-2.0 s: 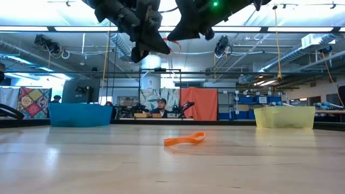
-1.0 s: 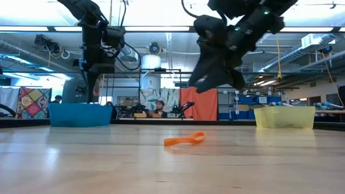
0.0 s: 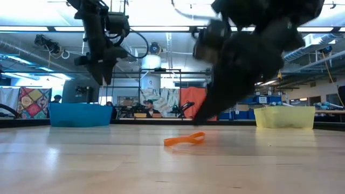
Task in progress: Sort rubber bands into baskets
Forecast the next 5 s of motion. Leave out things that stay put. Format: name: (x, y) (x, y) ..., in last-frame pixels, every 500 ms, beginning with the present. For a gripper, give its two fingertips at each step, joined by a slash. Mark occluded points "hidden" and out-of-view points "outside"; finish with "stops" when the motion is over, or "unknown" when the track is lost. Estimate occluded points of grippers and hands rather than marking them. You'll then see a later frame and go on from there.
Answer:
orange rubber band: (185, 139) (185, 118) (186, 82) (186, 47) (173, 49) (148, 63) (104, 82) hidden hidden hidden hidden
robot's left gripper: (101, 85)/(109, 84) (118, 76)/(124, 72) (156, 43)/(161, 27) (174, 46)/(181, 26) (179, 43)/(181, 34) (150, 63)/(150, 62) (99, 82)/(99, 82) (80, 96)/(86, 96) (89, 89)/(97, 86) (110, 58)/(114, 50) (106, 58)/(111, 46)
robot's right gripper: (194, 115)/(193, 119) (200, 138)/(199, 137) (187, 54)/(187, 54) (185, 39)/(185, 39) (184, 35)/(184, 35) (184, 39)/(189, 46) (188, 91)/(194, 103) (210, 90)/(210, 108) (297, 90)/(248, 106) outside/(295, 98) outside

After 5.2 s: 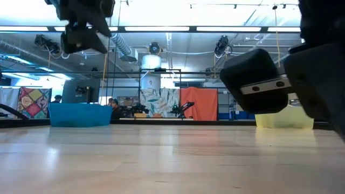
orange rubber band: hidden (199, 99) (172, 29) (173, 39) (174, 45) (174, 49) (171, 50) (123, 54) (80, 65) (69, 86) hidden
robot's left gripper: (105, 53)/(109, 39) outside (160, 9)/outside (161, 46)/(169, 21) (156, 67)/(165, 49) (169, 58)/(175, 43) (170, 48)/(170, 48) (130, 55)/(130, 55) (72, 62)/(72, 62) (62, 88)/(62, 88) (80, 94)/(81, 94)
robot's right gripper: outside (206, 83)/(206, 83) (167, 16)/(167, 16) (174, 20)/(174, 20) (176, 33)/(176, 33) (174, 35)/(174, 35) (172, 38)/(172, 37) (157, 47)/(160, 50) (146, 47)/(153, 55) (147, 44)/(155, 54) (145, 39)/(151, 50)

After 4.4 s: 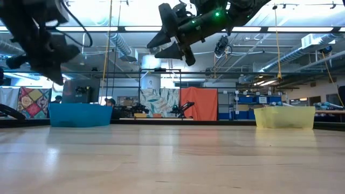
robot's left gripper: (64, 83)/(64, 83) (75, 98)/(76, 98) (82, 97)/(90, 95) (110, 48)/(110, 47) (103, 21)/(103, 21) (92, 43)/(92, 42) (103, 23)/(103, 22) (82, 20)/(82, 20) (81, 7)/(81, 7) outside (71, 2)/(71, 2)
robot's right gripper: (148, 46)/(155, 56) (146, 41)/(152, 51) (147, 43)/(153, 53) (173, 27)/(173, 27) outside (216, 13)/(216, 13) (218, 11)/(218, 11) (233, 31)/(233, 31) (241, 19)/(241, 19) (254, 9)/(253, 9) (263, 26)/(263, 26)

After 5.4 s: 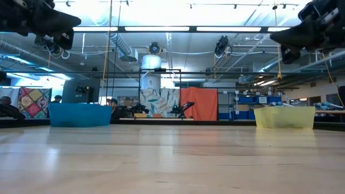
robot's left gripper: (79, 20)/(78, 20) (88, 33)/(87, 32) (84, 34)/(84, 34) (79, 26)/(78, 26) (81, 30)/(81, 29) (82, 36)/(82, 35) (93, 42)/(93, 42) stops
robot's right gripper: (270, 37)/(270, 37) (273, 43)/(273, 43) (271, 46)/(270, 46) (275, 47)/(275, 47) (277, 42)/(277, 42) (271, 48)/(271, 48) (268, 50)/(267, 51) stops

